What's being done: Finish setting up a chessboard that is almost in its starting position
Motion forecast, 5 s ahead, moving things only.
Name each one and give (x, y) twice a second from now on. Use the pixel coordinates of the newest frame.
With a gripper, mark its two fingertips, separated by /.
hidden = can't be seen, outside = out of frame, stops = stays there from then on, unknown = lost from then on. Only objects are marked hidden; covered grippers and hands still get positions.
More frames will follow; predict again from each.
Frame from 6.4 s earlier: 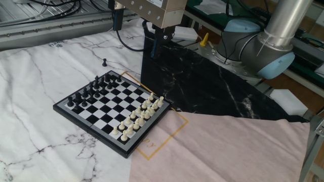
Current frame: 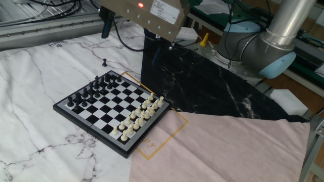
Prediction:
gripper: (129, 45)/(126, 44) (139, 45)/(136, 43) (137, 42)/(134, 40) (134, 43)/(131, 42) (133, 42)/(131, 40) (139, 43)/(136, 41) (120, 41)/(117, 40) (96, 34)/(94, 32) (55, 33)/(52, 31) (24, 29)/(20, 27) (15, 31)/(12, 29)

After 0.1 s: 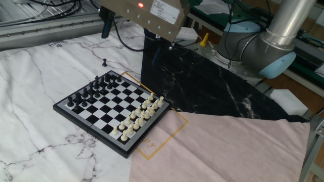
gripper: (129, 45)/(126, 44) (139, 45)/(136, 43) (137, 42)/(134, 40) (134, 43)/(131, 42) (133, 42)/(131, 40) (139, 43)/(136, 41) (120, 41)/(117, 40) (96, 34)/(94, 32) (55, 33)/(52, 31) (24, 29)/(20, 27) (15, 31)/(12, 29)

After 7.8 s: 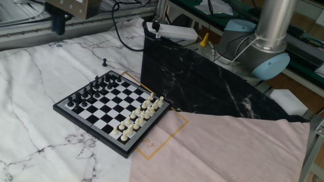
gripper: (56, 27)/(53, 25) (68, 28)/(66, 26) (77, 30)/(75, 29) (55, 33)/(53, 32) (49, 34)/(47, 33) (62, 33)/(60, 32) (75, 37)/(73, 36) (81, 42)/(79, 41) (79, 42)/(77, 41) (78, 44)/(76, 43) (93, 44)/(91, 43)

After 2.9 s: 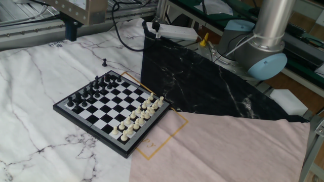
gripper: (71, 35)/(69, 34) (79, 41)/(77, 39) (81, 42)/(79, 41) (79, 44)/(77, 43) (86, 44)/(84, 42) (98, 45)/(92, 42) (94, 44)/(92, 43) (97, 44)/(95, 43) (96, 48)/(95, 47) (97, 47)/(95, 46) (92, 46)/(87, 42)

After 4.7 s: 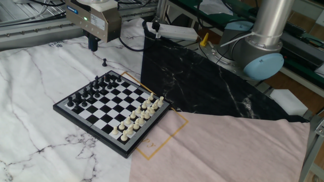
gripper: (94, 46)/(92, 45) (90, 45)/(84, 41) (91, 48)/(85, 44) (92, 56)/(87, 53) (101, 56)/(96, 52) (105, 55)/(99, 52) (101, 55)/(100, 54) (100, 58)/(96, 56) (94, 63)/(88, 60) (83, 64)/(81, 63) (93, 67)/(88, 64)

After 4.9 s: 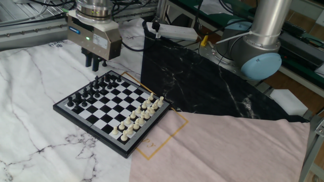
gripper: (93, 67)/(87, 64) (102, 63)/(97, 59) (105, 61)/(100, 58) (104, 60)/(99, 57) (106, 60)/(100, 57) (106, 61)/(101, 58) (104, 60)/(103, 59) (105, 60)/(103, 59) (104, 60)/(103, 59) (104, 60)/(103, 59) (105, 57)/(104, 56)

